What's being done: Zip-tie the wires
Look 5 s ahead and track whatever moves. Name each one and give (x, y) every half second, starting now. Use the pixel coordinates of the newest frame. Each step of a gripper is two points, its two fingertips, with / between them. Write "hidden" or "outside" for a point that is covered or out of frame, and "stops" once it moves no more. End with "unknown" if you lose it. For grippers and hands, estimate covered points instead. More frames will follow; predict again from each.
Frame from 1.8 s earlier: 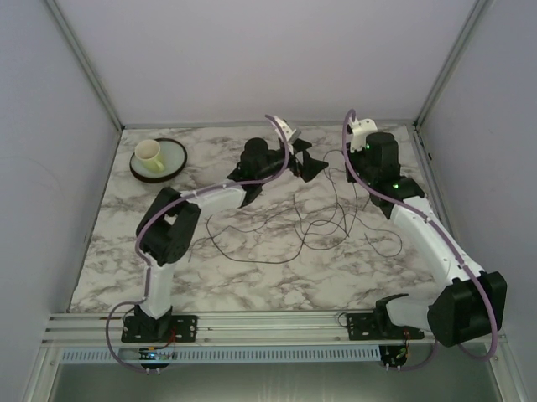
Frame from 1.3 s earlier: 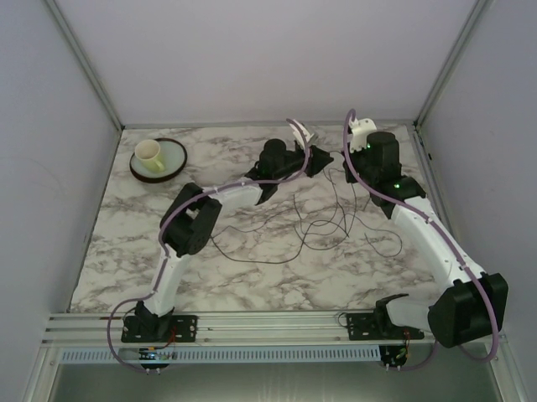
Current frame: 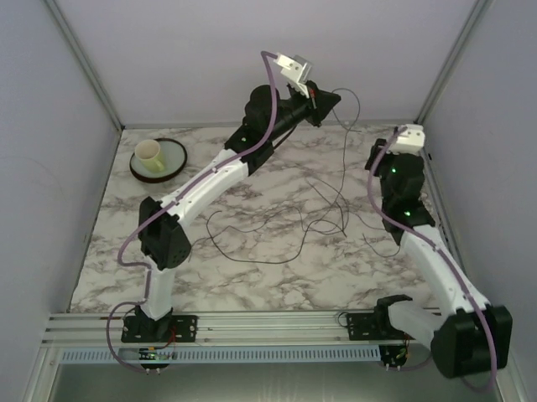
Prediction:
thin grey wire: (344, 142) (346, 138) (342, 123) (325, 145) (303, 175) (282, 205) (277, 220) (280, 223) stops
robot's left gripper: (339, 97)/(339, 97) (342, 92)/(342, 92) (335, 70)/(335, 70) (286, 82)/(286, 82) (234, 151)/(234, 151) (207, 198)/(207, 198) (204, 227)/(204, 227) (210, 233)/(210, 233) (205, 232)/(212, 235) (185, 219)/(213, 229) (190, 193)/(220, 202)
robot's right gripper: (373, 147)/(389, 149) (356, 149)/(388, 148) (336, 157)/(357, 158) (364, 147)/(365, 147) (377, 168)/(378, 168) (344, 219)/(344, 219) (345, 225)/(345, 225) (341, 232)/(347, 230) (329, 212)/(349, 207) (318, 207)/(336, 200) (325, 206)/(328, 205)

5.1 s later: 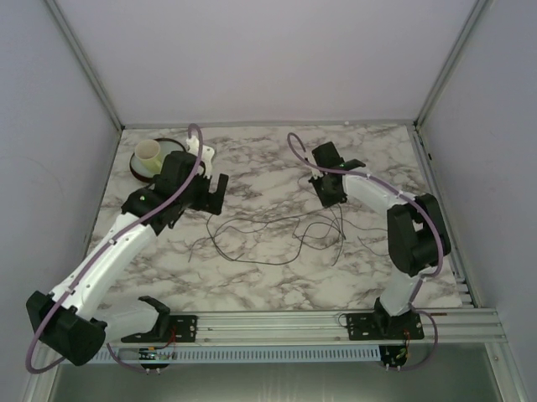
thin grey wire: (324, 204) (346, 178) (344, 164) (314, 163) (309, 158) (312, 155) (310, 154) (311, 157) (311, 160) (311, 171) (317, 190)
robot's left gripper: (192, 190)/(222, 200) (223, 155)/(250, 169) (254, 131)/(278, 147) (282, 130)/(304, 147) (300, 145)/(302, 146) (291, 145)/(300, 151) (287, 145)/(301, 157) (300, 153)/(309, 160) (301, 151)/(301, 151) (267, 156)/(267, 156) (263, 195)/(263, 195)
robot's right gripper: (327, 205)/(329, 204) (357, 157)/(358, 157) (364, 145)/(365, 145) (332, 146)/(333, 145) (331, 141)/(331, 141) (336, 138)/(337, 138) (333, 138)/(334, 138) (328, 144)/(328, 144) (339, 143)/(340, 143) (344, 171)/(344, 171) (361, 183)/(362, 183)

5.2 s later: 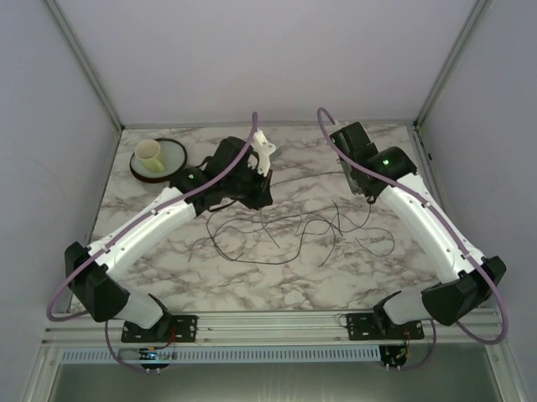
thin grey wire: (319, 197) (315, 207) (289, 211) (268, 215) (263, 216) (263, 216) (268, 214) (277, 210) (286, 205) (284, 218) (283, 228)
robot's left gripper: (272, 202)/(272, 202) (272, 209)/(272, 209) (239, 215)/(239, 215) (221, 226)/(221, 226) (223, 221)/(223, 221) (223, 221)/(223, 221) (223, 221)/(223, 221) (212, 223)/(212, 223) (217, 222)/(217, 222) (218, 231)/(218, 231) (217, 240)/(217, 240)
robot's right gripper: (368, 183)/(369, 183) (364, 193)/(365, 193) (333, 189)/(334, 188) (332, 188)/(336, 185) (310, 199)/(321, 193) (307, 215)/(318, 211) (311, 220)/(313, 219) (324, 172)/(325, 172) (360, 180)/(360, 180) (360, 216)/(361, 215) (357, 220)/(357, 219)

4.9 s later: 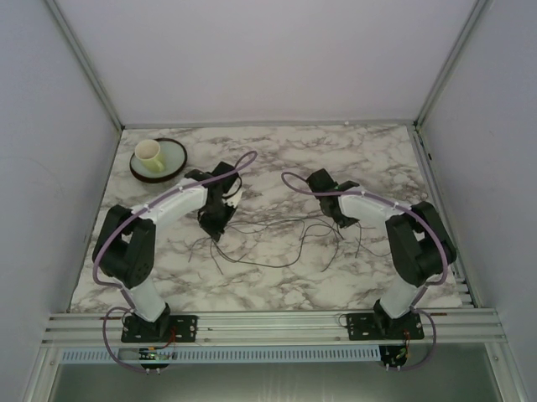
thin grey wire: (283, 229) (283, 228) (285, 228) (302, 231) (310, 232) stops
robot's left gripper: (217, 240)/(217, 240) (216, 241)/(219, 242) (211, 231)/(221, 236) (204, 186)/(231, 198) (221, 213)/(245, 221) (267, 225)/(285, 235) (288, 235)/(299, 247) (300, 245)/(306, 253) (308, 248)/(312, 254) (308, 250)/(311, 255) (308, 254)/(308, 254)
robot's right gripper: (358, 219)/(358, 219) (352, 222)/(354, 220) (348, 217)/(358, 209) (371, 205)/(392, 199) (357, 209)/(378, 204) (336, 203)/(357, 199) (354, 190)/(377, 189) (361, 191)/(384, 192) stops

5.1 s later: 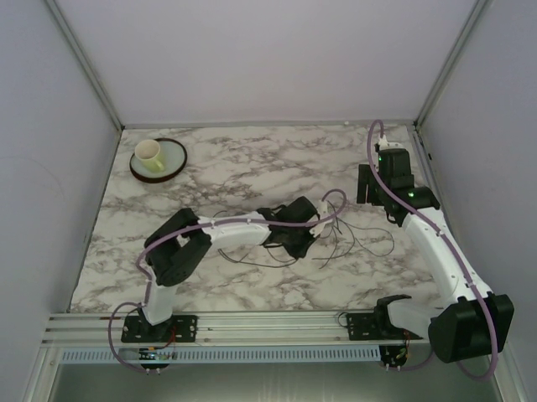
thin grey wire: (309, 232) (309, 232) (310, 230) (308, 228) (302, 212) (292, 221) (285, 227) stops
robot's left gripper: (304, 255)/(304, 255) (301, 232)/(301, 232) (298, 225)/(298, 225) (293, 217)/(293, 217) (233, 188)/(233, 188) (195, 213)/(195, 213) (189, 228)/(189, 228) (193, 233)/(193, 233) stops
robot's right gripper: (363, 193)/(387, 194) (350, 218)/(372, 219) (346, 239)/(359, 240) (347, 246)/(349, 246) (361, 207)/(361, 207) (364, 204)/(364, 203) (365, 208)/(366, 208) (362, 207)/(363, 207) (357, 215)/(357, 215) (355, 219)/(356, 219) (347, 221)/(354, 214)

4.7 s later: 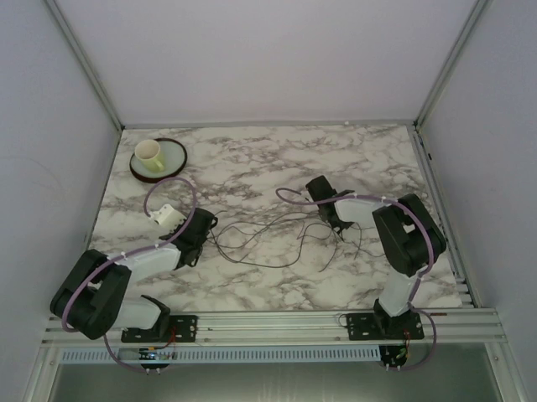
thin grey wire: (285, 229) (284, 229) (284, 229) (286, 231) (293, 236) stops
robot's left gripper: (196, 232)/(196, 232) (193, 233)/(194, 233) (189, 233)/(195, 228) (172, 236)/(190, 218) (161, 225)/(185, 207) (182, 214)/(208, 204) (194, 191)/(222, 185) (187, 174)/(213, 164) (192, 173)/(217, 165) (188, 178)/(214, 172) (184, 176)/(211, 170)
robot's right gripper: (353, 220)/(355, 217) (347, 223)/(355, 213) (360, 208)/(380, 199) (392, 195)/(427, 199) (393, 192)/(426, 201) (379, 192)/(411, 199) (370, 194)/(401, 200) (368, 186)/(397, 195) (356, 188)/(384, 197) (359, 189)/(387, 197) (356, 194)/(384, 202)

